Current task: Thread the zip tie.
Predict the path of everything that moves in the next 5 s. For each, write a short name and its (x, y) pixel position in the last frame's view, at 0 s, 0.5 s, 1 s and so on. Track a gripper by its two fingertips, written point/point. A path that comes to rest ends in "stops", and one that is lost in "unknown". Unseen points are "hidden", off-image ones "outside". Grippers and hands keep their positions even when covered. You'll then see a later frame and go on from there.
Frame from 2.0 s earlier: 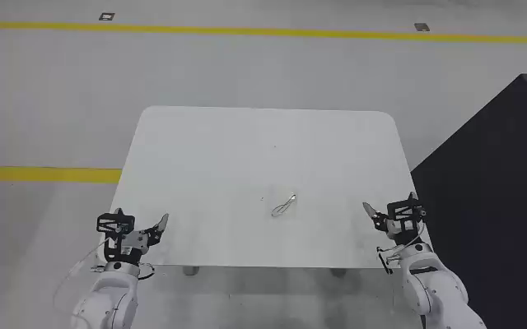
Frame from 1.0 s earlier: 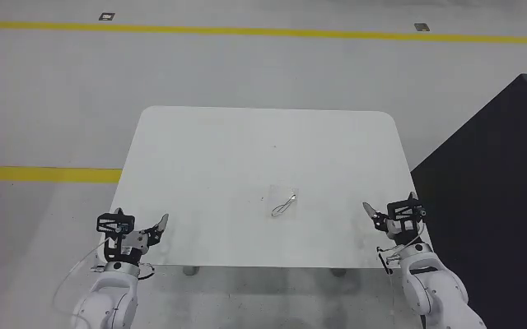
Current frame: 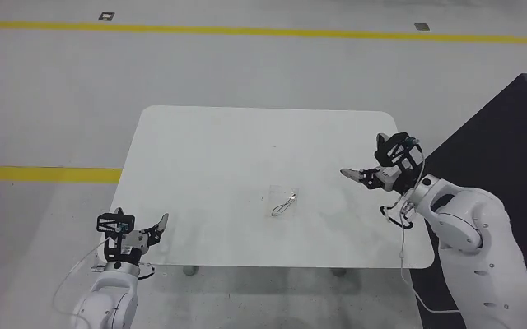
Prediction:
black zip tie: (282, 205) (282, 205) (282, 205) (282, 205) (282, 205) (282, 205) (282, 205) (277, 205) (276, 206) (276, 206) (268, 204)
robot's right gripper: (339, 174)/(377, 139) (315, 165)/(334, 109) (295, 177)/(293, 128) (290, 197)/(275, 149) (283, 219)/(264, 173) (288, 219)/(277, 184) (282, 207)/(279, 196) (274, 213)/(271, 202) (272, 216)/(270, 207) (272, 216)/(270, 211) (268, 211)/(268, 211)

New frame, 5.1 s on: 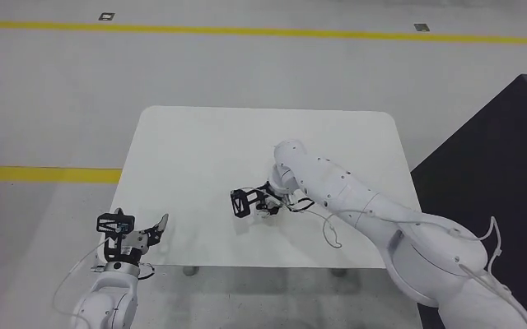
robot's right gripper: (264, 212)/(264, 211) (270, 206)/(269, 206) (275, 210)/(273, 201) (269, 208)/(267, 200) (266, 211)/(264, 204) (267, 207)/(266, 201) (267, 207)/(266, 201) (267, 207)/(266, 201) (267, 204)/(267, 204) stops

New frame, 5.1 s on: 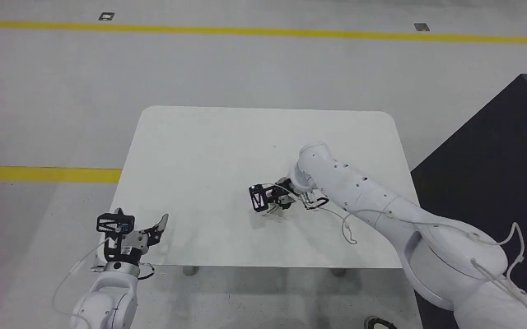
black zip tie: (268, 203) (268, 203) (269, 202) (269, 202) (270, 202) (274, 202) (277, 202) (279, 202) stops
black zip tie: (274, 207) (274, 207) (274, 207) (274, 207) (275, 207) (280, 207) (283, 206) (285, 206) stops
clear plastic bag: (273, 202) (273, 202) (273, 202) (273, 202) (274, 202) (278, 202) (281, 202) (281, 203) stops
robot's right gripper: (271, 205)/(271, 205) (273, 208)/(273, 208) (277, 209)/(276, 208) (290, 213)/(290, 213) (283, 204)/(283, 203) (282, 204)/(282, 204) (281, 206)/(281, 206) (285, 208)/(285, 208) (286, 209)/(286, 208) (283, 206)/(283, 205) (291, 212)/(291, 211)

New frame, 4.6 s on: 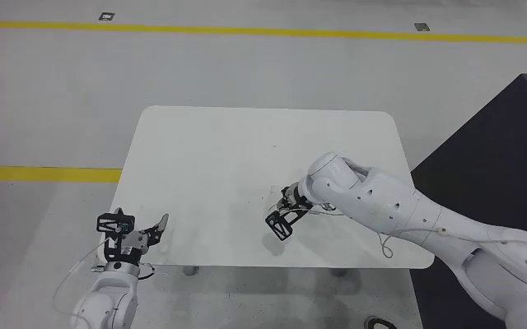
black zip tie: (279, 202) (283, 205) (286, 206) (286, 206) (286, 206) (285, 206) (284, 205) (282, 203) (280, 202) (270, 210) (266, 221)
robot's right gripper: (283, 207)/(283, 207) (291, 213)/(291, 213) (293, 215)/(293, 215) (292, 206)/(292, 206) (288, 204)/(286, 202) (283, 209)/(280, 204) (283, 209)/(279, 203) (282, 202)/(282, 201) (276, 200)/(276, 200) (276, 215)/(275, 215) (261, 220)/(261, 220)

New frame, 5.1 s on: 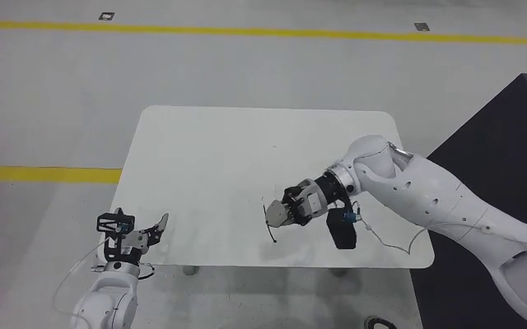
black zip tie: (268, 225) (281, 247) (288, 254) (255, 230) (244, 234) (249, 195) (218, 215) (228, 207) (238, 200) (227, 215) (216, 240)
robot's right gripper: (266, 225)/(266, 225) (280, 250)/(279, 249) (287, 257)/(287, 256) (253, 221)/(253, 220) (241, 234)/(241, 233) (244, 195)/(244, 194) (215, 213)/(215, 212) (247, 257)/(247, 256) (256, 240)/(256, 239) (223, 213)/(223, 212) (212, 240)/(212, 239)

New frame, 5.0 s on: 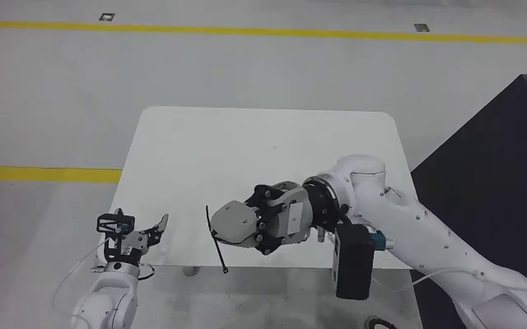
black zip tie: (216, 240) (227, 248) (250, 190) (300, 154) (332, 129) (343, 128) stops
robot's left gripper: (117, 211)/(170, 216) (117, 211)/(170, 216) (117, 211)/(170, 216) (117, 211)/(170, 216) (117, 211)/(170, 216) (117, 211)/(170, 216) (191, 186)/(236, 216) (217, 187)/(255, 222) (274, 168)/(309, 209) (290, 172)/(326, 207) (282, 181)/(319, 211)
robot's right gripper: (212, 240)/(212, 239) (223, 249)/(223, 248) (247, 191)/(247, 190) (331, 137)/(332, 136) (327, 129)/(327, 129) (344, 126)/(344, 126) stops

